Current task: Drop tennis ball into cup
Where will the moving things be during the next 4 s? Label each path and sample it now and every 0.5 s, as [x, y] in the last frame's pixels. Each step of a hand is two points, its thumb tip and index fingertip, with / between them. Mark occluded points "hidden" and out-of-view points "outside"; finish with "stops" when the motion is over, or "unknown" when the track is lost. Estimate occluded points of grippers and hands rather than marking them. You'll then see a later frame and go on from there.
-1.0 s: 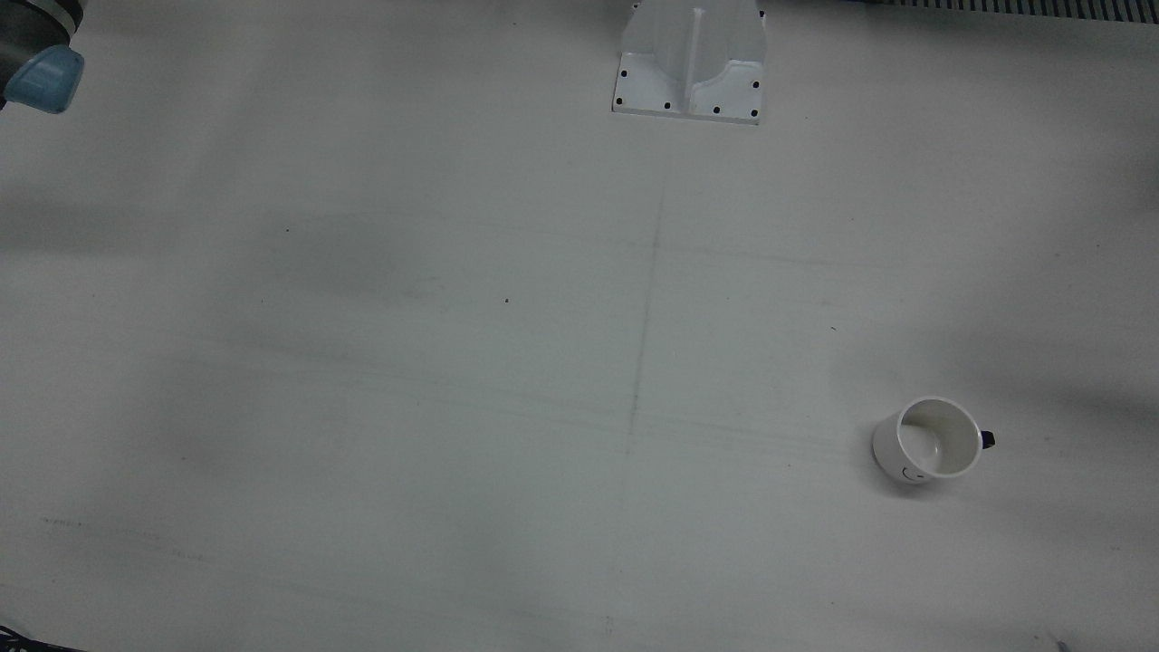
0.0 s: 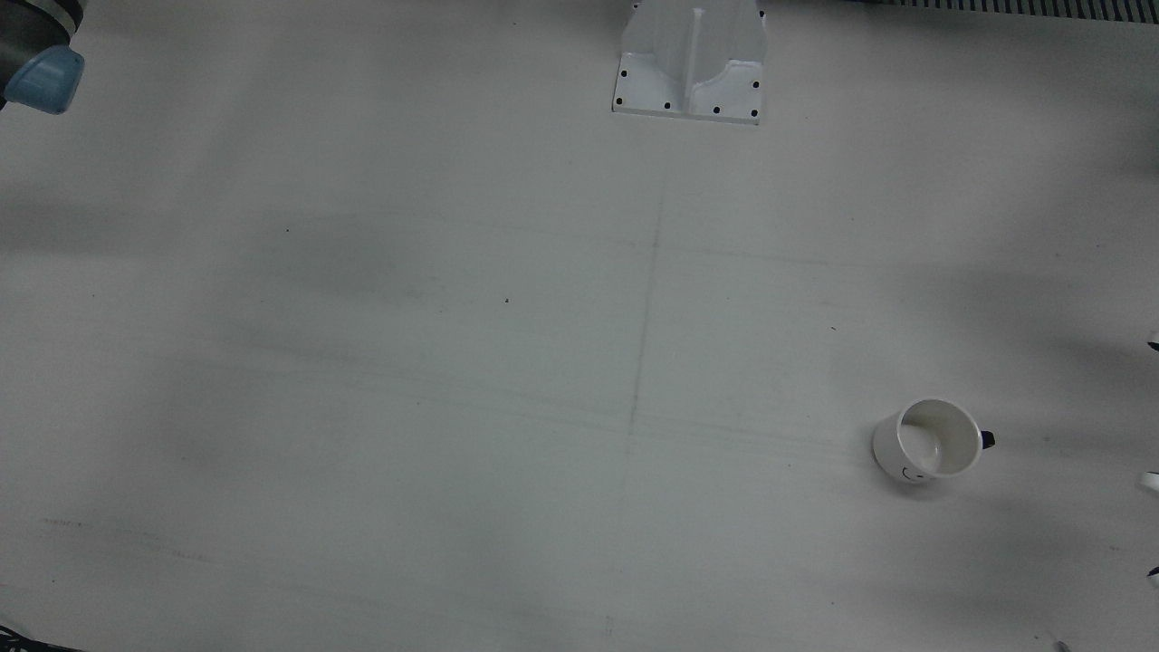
yellow tennis ball: hidden [1111, 402] [1083, 394] [1051, 390] [993, 410] [936, 430] [922, 439] [922, 444] [922, 449]
white five-fingered robot hand: [1148, 342]/[1141, 478] [1042, 320]/[1015, 430] [1018, 315]/[985, 437] [1004, 313]/[961, 448] [1052, 337]/[969, 479] [1099, 360]/[978, 509] outside outside outside

